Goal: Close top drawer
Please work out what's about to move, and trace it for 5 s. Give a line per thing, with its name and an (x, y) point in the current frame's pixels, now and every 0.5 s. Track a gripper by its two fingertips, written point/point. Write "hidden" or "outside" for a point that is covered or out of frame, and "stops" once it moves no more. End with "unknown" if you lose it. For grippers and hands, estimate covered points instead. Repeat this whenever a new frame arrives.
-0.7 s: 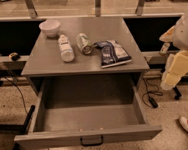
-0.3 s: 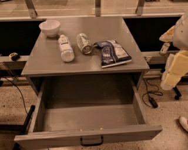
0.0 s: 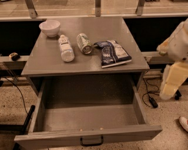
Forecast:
gray drawer with black handle: (90, 111) (90, 111) (90, 111) (90, 111) (90, 111) (90, 111) (90, 111) (90, 110) (89, 107) (89, 102) (89, 93)
robot gripper with yellow fingers: (157, 49)/(164, 98) (153, 68)/(166, 118) (146, 86)/(157, 128) (138, 103)/(144, 134) (129, 120)/(130, 140) (127, 128)/(128, 143) (126, 136)/(126, 146) (124, 141)/(124, 146) (121, 136)/(120, 139) (117, 128)/(116, 131) (112, 118)/(112, 121)

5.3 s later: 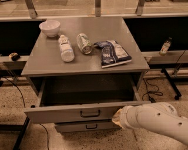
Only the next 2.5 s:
gray drawer with black handle: (89, 93) (89, 92) (89, 89) (88, 85) (88, 81) (88, 80)
robot gripper with yellow fingers: (112, 118)/(112, 121) (112, 115)/(111, 117) (110, 109)/(109, 112) (110, 103)/(109, 106) (109, 98)/(109, 100) (109, 96)/(109, 98)

